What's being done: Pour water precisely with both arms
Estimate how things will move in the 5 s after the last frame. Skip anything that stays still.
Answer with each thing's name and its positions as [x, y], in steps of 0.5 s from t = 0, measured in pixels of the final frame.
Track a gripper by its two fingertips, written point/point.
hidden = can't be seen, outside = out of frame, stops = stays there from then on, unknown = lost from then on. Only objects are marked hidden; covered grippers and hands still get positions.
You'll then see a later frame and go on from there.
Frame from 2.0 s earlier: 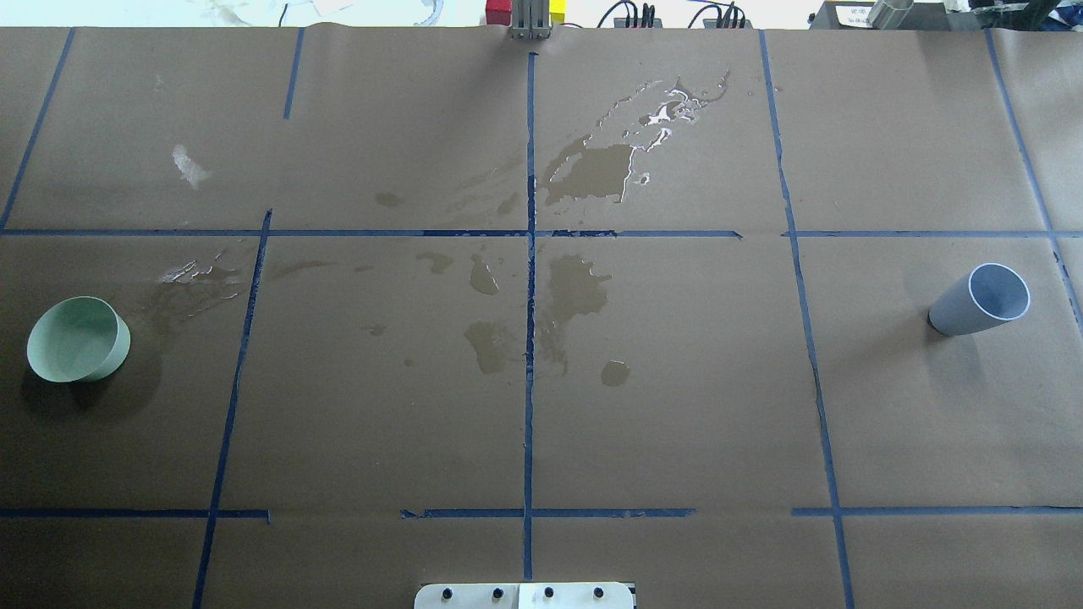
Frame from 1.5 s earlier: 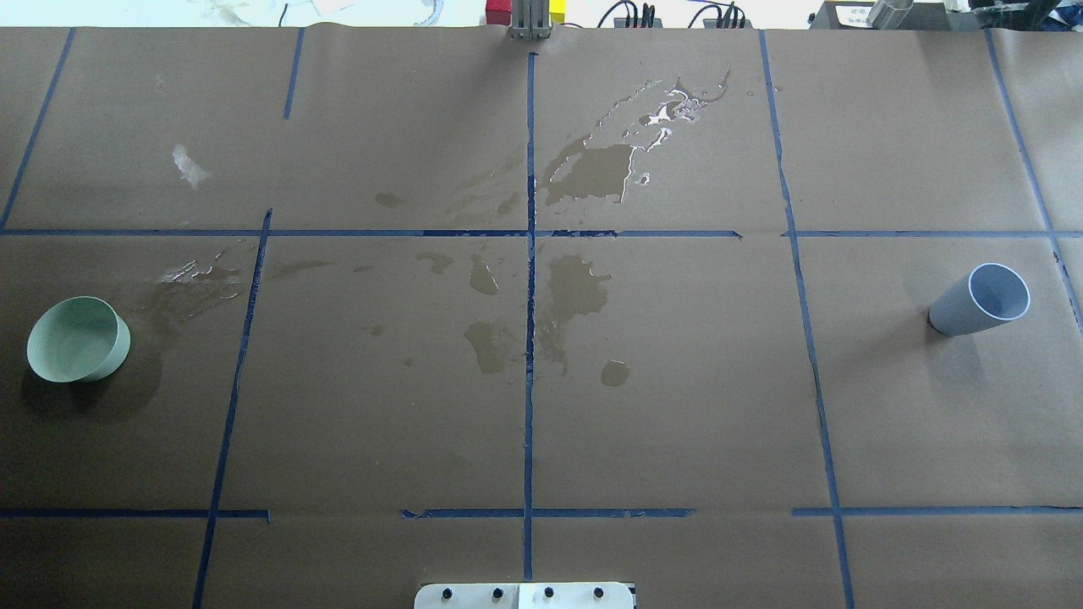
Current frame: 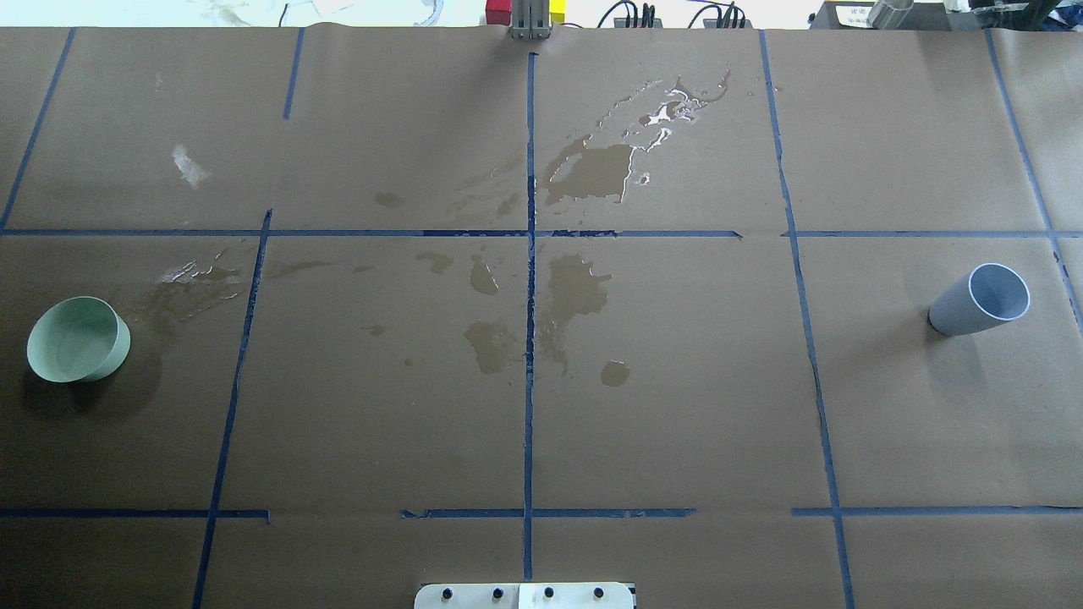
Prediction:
pale green bowl: [78, 338] [78, 338] [78, 338] [78, 338] [78, 338] [81, 338] [148, 312] [244, 304] [357, 308] [471, 313] [529, 317]
robot's left gripper: outside outside outside/[36, 330] outside/[54, 340] [6, 347]/[59, 349] [40, 347]/[56, 348] [91, 319]/[93, 319] [253, 316]/[254, 316] [392, 337]/[393, 337] [467, 324]/[469, 323] [489, 325]/[490, 325]

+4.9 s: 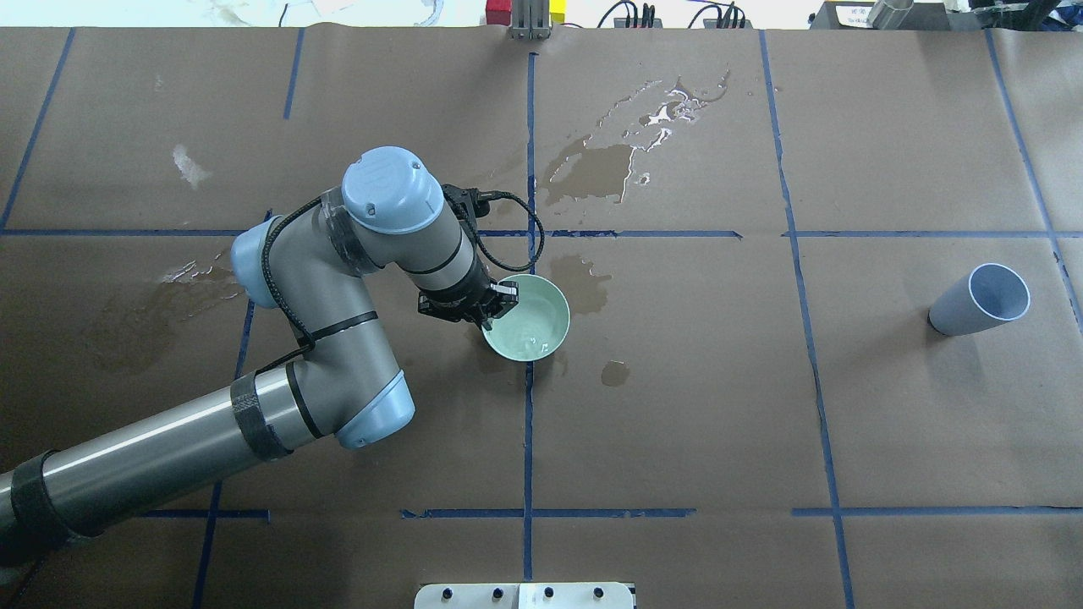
robot's left gripper: [485, 324]/[487, 324] [496, 326]/[498, 326] [494, 325]/[495, 325] [481, 326]/[504, 325] [464, 322]/[518, 318] [439, 313]/[502, 308] [427, 311]/[490, 304] [426, 311]/[489, 303] stops
robot's right gripper: outside outside outside outside outside outside [1038, 326]/outside [1021, 334]/[1079, 325] [1030, 336]/outside [1006, 336]/[1068, 327] [1000, 329]/[1060, 322]

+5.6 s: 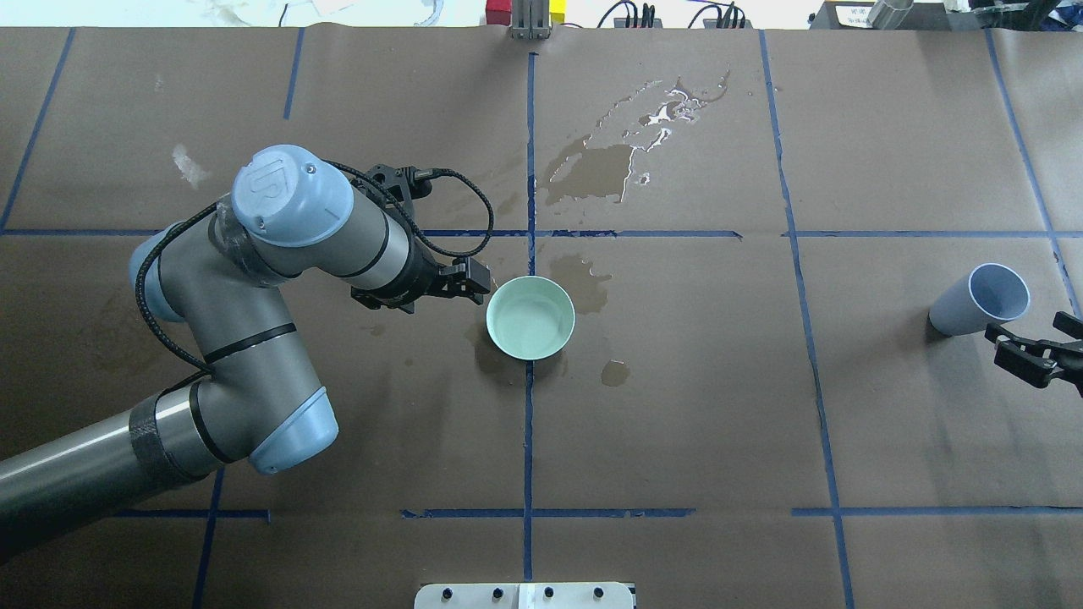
robot's right gripper: [988, 329]/[1052, 320] [981, 331]/[1047, 320] [982, 332]/[1050, 322] [975, 333]/[1043, 325] [966, 332]/[1034, 324] [948, 327]/[1014, 321] [937, 328]/[1001, 322] [933, 330]/[997, 323] [941, 329]/[1004, 323] [937, 319]/[1000, 315] [928, 314]/[991, 309]

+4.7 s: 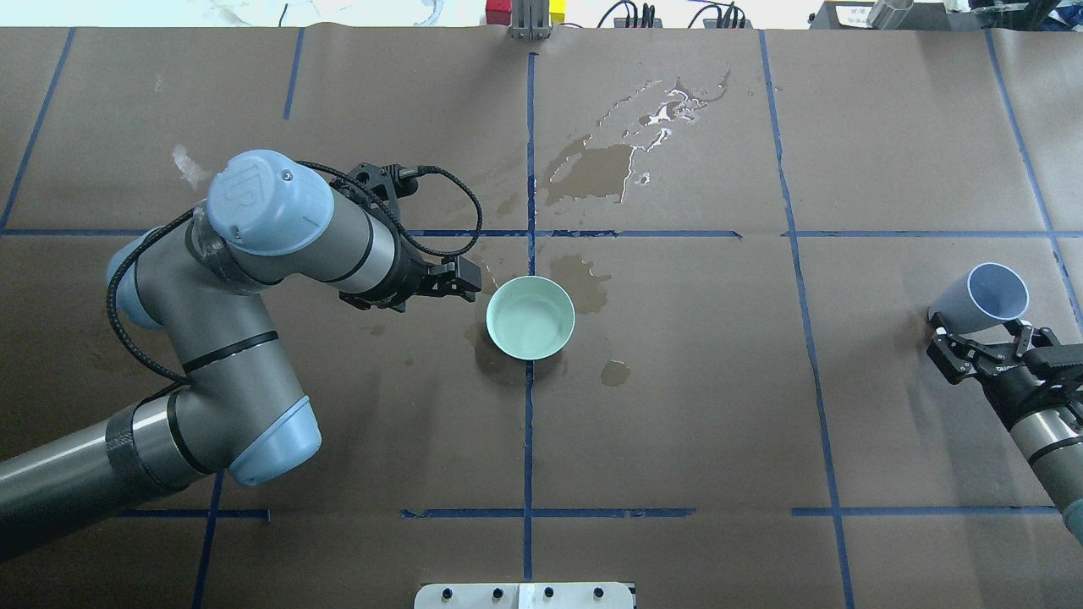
tall blue cup: [980, 299] [980, 299] [981, 299] [977, 295] [968, 288] [972, 286] [980, 277] [961, 256] [889, 231] [806, 222] [712, 246]
robot's right gripper: [934, 317]/[997, 312] [926, 311]/[988, 307] [931, 307]/[994, 303] [922, 300]/[984, 296] [915, 293]/[978, 289] [923, 290]/[981, 286] [936, 279]/[991, 273] [919, 258]/[975, 250] [833, 227]/[889, 218] [747, 225]/[803, 215] [642, 249]/[698, 235]

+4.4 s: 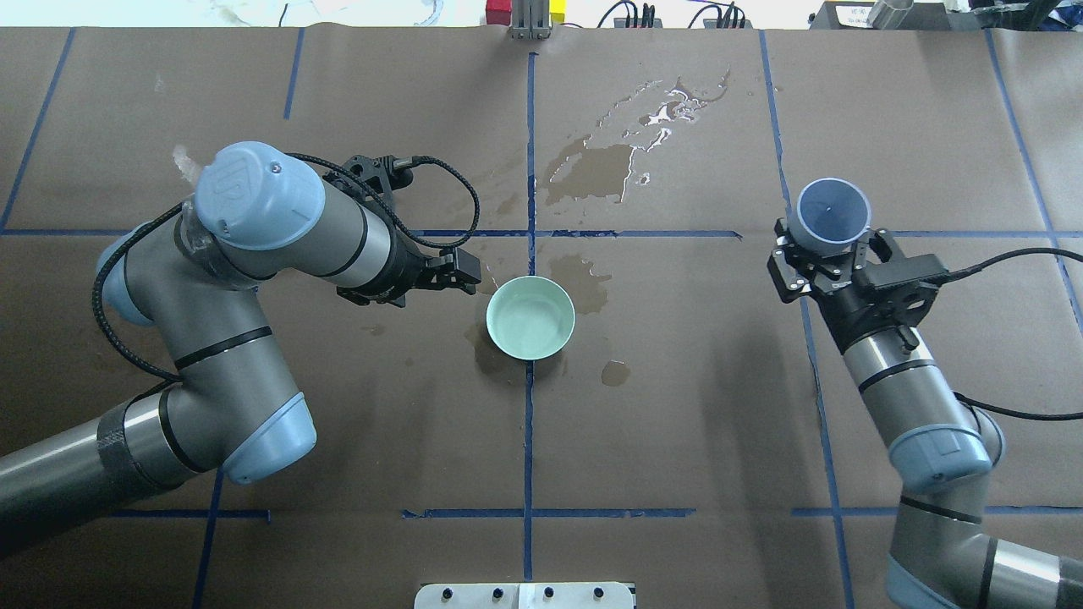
tall blue cup: [829, 217] [735, 240] [640, 263] [613, 272] [603, 282] [601, 297] [602, 301] [604, 303] [608, 303] stops
robot's left gripper: [406, 299]/[470, 287] [399, 292]/[463, 280] [382, 287]/[446, 274] [352, 288]/[416, 275] [342, 290]/[407, 277] stops
robot's right gripper: [776, 221]/[832, 211] [659, 242]/[715, 229] [612, 265]/[668, 247] [595, 276]/[646, 252] [592, 287]/[637, 258] [593, 301]/[630, 268] [594, 304]/[624, 269] [594, 305]/[620, 268] [598, 305]/[621, 267] [602, 303]/[622, 265] [593, 300]/[626, 266]

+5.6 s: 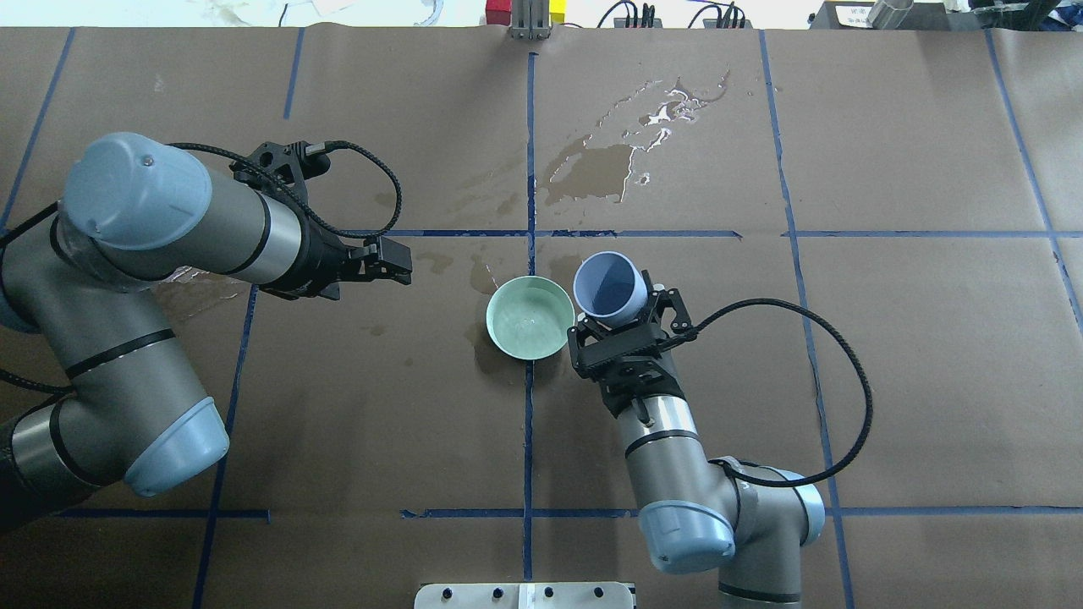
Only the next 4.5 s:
tall blue cup: [613, 289] [745, 295] [878, 301] [973, 306] [984, 311] [994, 316] stops
robot's right gripper: [590, 291]/[643, 271] [667, 298]/[720, 285] [814, 300]/[864, 291] [933, 303]/[984, 299] [947, 309]/[999, 305] [941, 312]/[991, 309] [948, 315]/[997, 314] stops

